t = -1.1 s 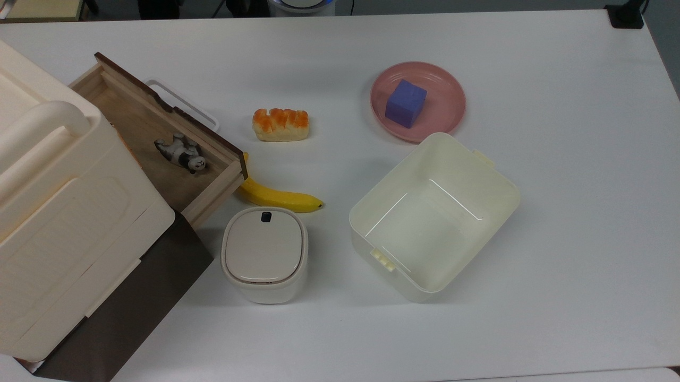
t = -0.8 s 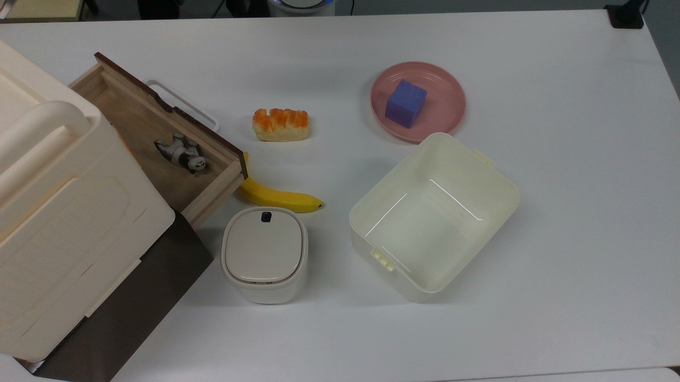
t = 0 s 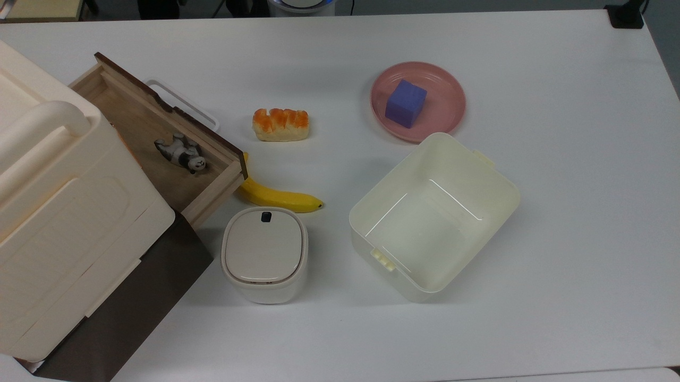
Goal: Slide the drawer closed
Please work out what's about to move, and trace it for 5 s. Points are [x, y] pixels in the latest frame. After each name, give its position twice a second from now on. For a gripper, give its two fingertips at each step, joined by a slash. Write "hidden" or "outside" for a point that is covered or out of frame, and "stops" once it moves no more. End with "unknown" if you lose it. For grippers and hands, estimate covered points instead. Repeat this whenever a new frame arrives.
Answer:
wooden drawer with white handle: [138, 146] [138, 146] [138, 146] [138, 146] [138, 146] [138, 146] [138, 146] [131, 152] [104, 175] [73, 202] [73, 202]
gray and black toy animal: [182, 154] [182, 154] [182, 154] [182, 154] [182, 154] [182, 154] [182, 154] [175, 160] [157, 176] hidden hidden
black robot gripper: outside outside [187, 7]/[254, 14] [195, 13]/[253, 21] [233, 22]/[239, 23] [229, 58]/[234, 59] [221, 96]/[227, 97] [197, 123]/[202, 126] [161, 144]/[166, 147] [132, 160]/[137, 163] [143, 145]/[148, 148]

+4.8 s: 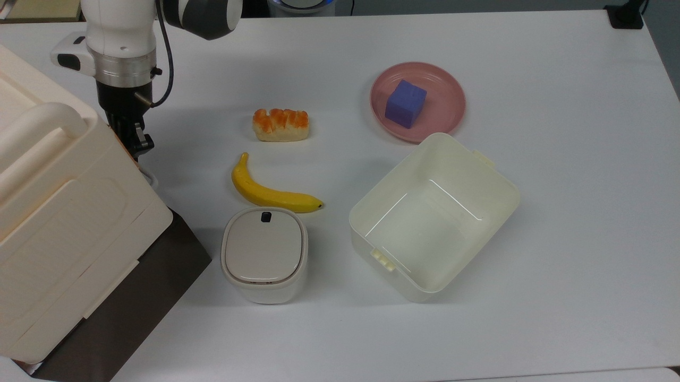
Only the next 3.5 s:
black robot gripper: [133, 160]/[138, 163] [158, 122]/[163, 124] [194, 69]/[200, 71] [206, 33]/[212, 35] [191, 24]/[221, 27] [168, 13]/[235, 19] [164, 13]/[230, 19] [159, 13]/[226, 19]

